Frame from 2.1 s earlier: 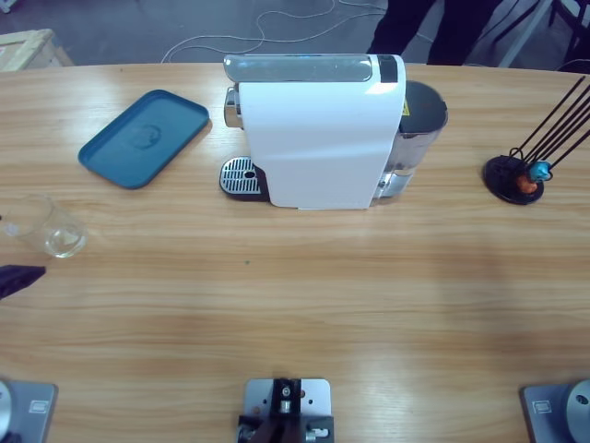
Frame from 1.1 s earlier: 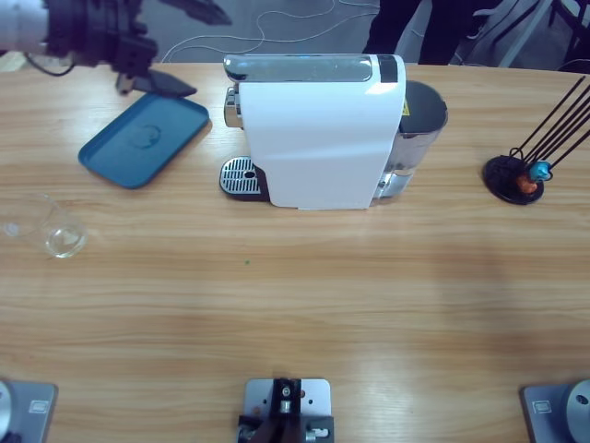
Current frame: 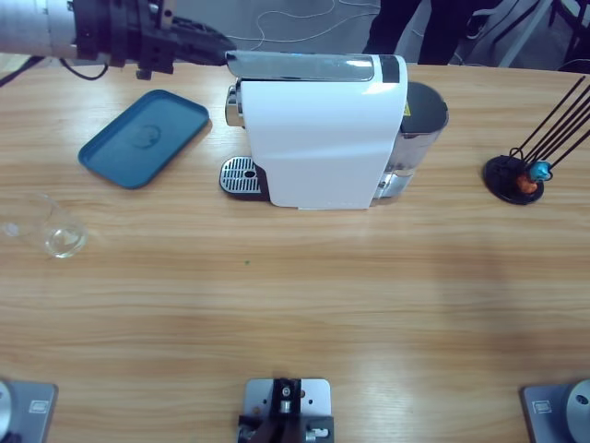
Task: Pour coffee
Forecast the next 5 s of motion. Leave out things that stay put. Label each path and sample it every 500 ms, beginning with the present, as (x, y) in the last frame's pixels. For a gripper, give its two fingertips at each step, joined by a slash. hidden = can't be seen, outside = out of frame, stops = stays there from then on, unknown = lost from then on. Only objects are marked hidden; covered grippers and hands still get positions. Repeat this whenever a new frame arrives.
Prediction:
blue coffee capsule: (540, 172) (540, 172) (540, 172) (540, 172) (540, 172) (540, 172) hidden hidden hidden hidden (254, 29)
chrome coffee machine lid: (300, 66) (348, 40) (367, 30) stops
left gripper: (236, 54)/(235, 45) (152, 106)/(134, 87) (104, 155)/(71, 123) (80, 202)/(33, 154) (77, 211)/(25, 162) (78, 212)/(26, 163) (80, 215)/(29, 168) (81, 218)/(31, 173) (83, 218)/(34, 173) (85, 203)/(36, 152) (88, 206)/(39, 153)
right gripper: outside outside outside (521, 177)/(529, 166) (519, 178)/(528, 167) (518, 178)/(527, 167) outside outside outside outside (269, 48)/(270, 26)

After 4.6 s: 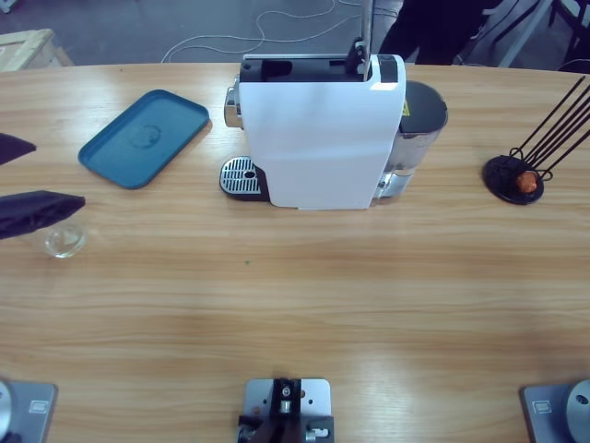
blue coffee capsule: hidden (255, 28) (256, 28) (258, 47) (263, 52) (267, 55) (267, 55) hidden hidden hidden hidden
chrome coffee machine lid: (367, 30) (367, 30) (367, 30) (367, 30) (367, 30) (367, 30) (367, 30) (367, 30) (365, 29) (357, 29) (348, 28)
left gripper: (86, 200)/(37, 148) (89, 210)/(40, 157) (94, 225)/(46, 172) (95, 228)/(48, 176) (96, 230)/(49, 178) (97, 233)/(50, 181) (99, 237)/(52, 185) (100, 235)/(52, 183) (99, 229)/(52, 177) stops
right gripper: outside (269, 47)/(270, 25) (267, 45)/(269, 25) (265, 65)/(267, 45) (269, 69)/(271, 49) (273, 72)/(274, 53) (271, 74)/(276, 46) (274, 96)/(302, 24) (310, 146)/(371, 46) outside outside

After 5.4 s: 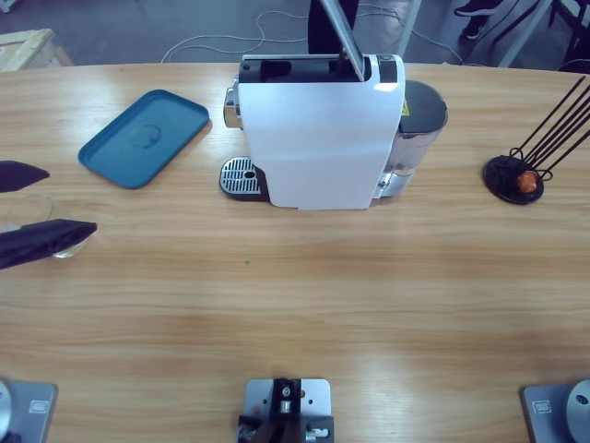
clear glass cup: (46, 226) (46, 226) (46, 226) (46, 226) (46, 226) (46, 226) (46, 226) (46, 226) (52, 221) (76, 205) (146, 179)
chrome coffee machine lid: (341, 28) (308, 49) (296, 61) (297, 66) stops
left gripper: (97, 226)/(50, 174) (97, 225)/(50, 174) (83, 216)/(44, 178) (58, 201)/(32, 185) (50, 200)/(32, 192) (55, 208)/(39, 198) (58, 212)/(43, 202) (62, 214)/(46, 204) (67, 210)/(53, 201) (87, 198)/(75, 187) (151, 182)/(139, 154)
right gripper: outside (253, 48)/(249, 30) (258, 57)/(257, 40) (268, 72)/(270, 56) (308, 115)/(331, 93) (367, 176)/(424, 143) (389, 205)/(458, 169) (387, 214)/(454, 178) (416, 209)/(482, 170) (478, 189)/(545, 141) outside

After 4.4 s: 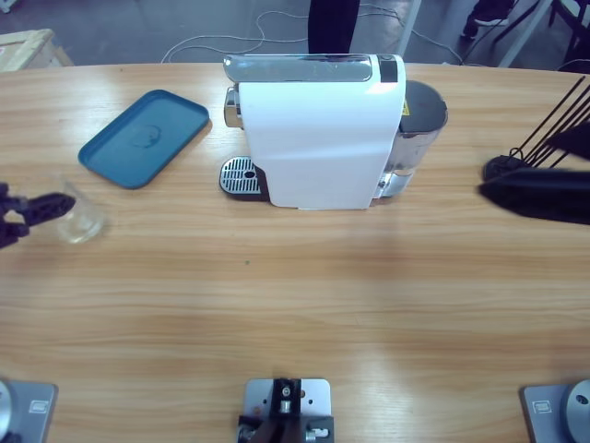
clear glass cup: (63, 210) (132, 184) (201, 158) (219, 156) (224, 160) (229, 164) stops
left gripper: (75, 201)/(63, 194) (138, 185)/(126, 160) (201, 169)/(190, 127) (215, 167)/(204, 118) (216, 168)/(205, 115) (216, 170)/(206, 112) (178, 176)/(151, 125) (147, 183)/(110, 134) (142, 187)/(104, 138) (147, 191)/(111, 143) (150, 193)/(114, 147)
right gripper: (478, 189)/(545, 141) outside outside outside outside outside outside outside (387, 41)/(389, 31) (388, 40)/(390, 30) (384, 53)/(385, 43)

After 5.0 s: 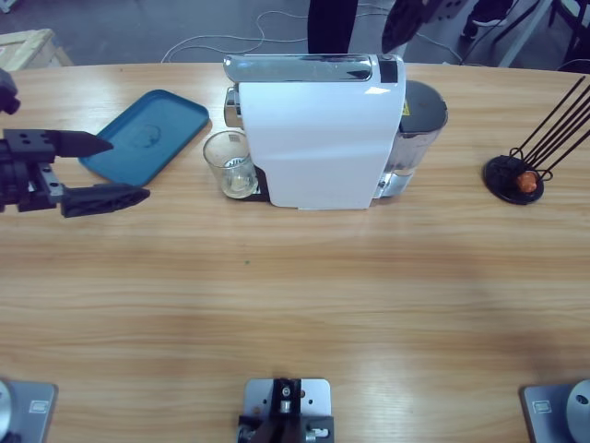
right gripper: (384, 53)/(385, 43) (389, 51)/(390, 42) outside outside outside outside outside outside outside (489, 189)/(549, 155) (488, 188)/(547, 153)

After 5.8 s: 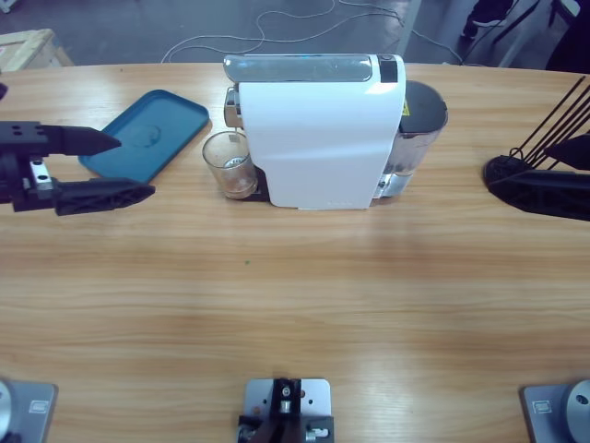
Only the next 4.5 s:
clear glass cup: (230, 164) (230, 164) (230, 164) (230, 164) (230, 165) (208, 158) (122, 120) (124, 117) (124, 121) (124, 123)
left gripper: (156, 190)/(122, 144) (172, 205)/(141, 156) (211, 194)/(181, 146) (241, 175)/(212, 130) (247, 180)/(222, 140) (225, 171)/(202, 139) (141, 124)/(108, 106) (132, 114)/(102, 104) (84, 103)/(61, 97) (54, 97)/(37, 93)
right gripper: (487, 186)/(544, 151) (487, 207)/(539, 166) (491, 219)/(538, 176) (489, 221)/(536, 178) (484, 222)/(532, 178) (483, 222)/(531, 179) (483, 221)/(531, 178) (478, 223)/(526, 181) (482, 218)/(532, 174) (485, 215)/(535, 171)

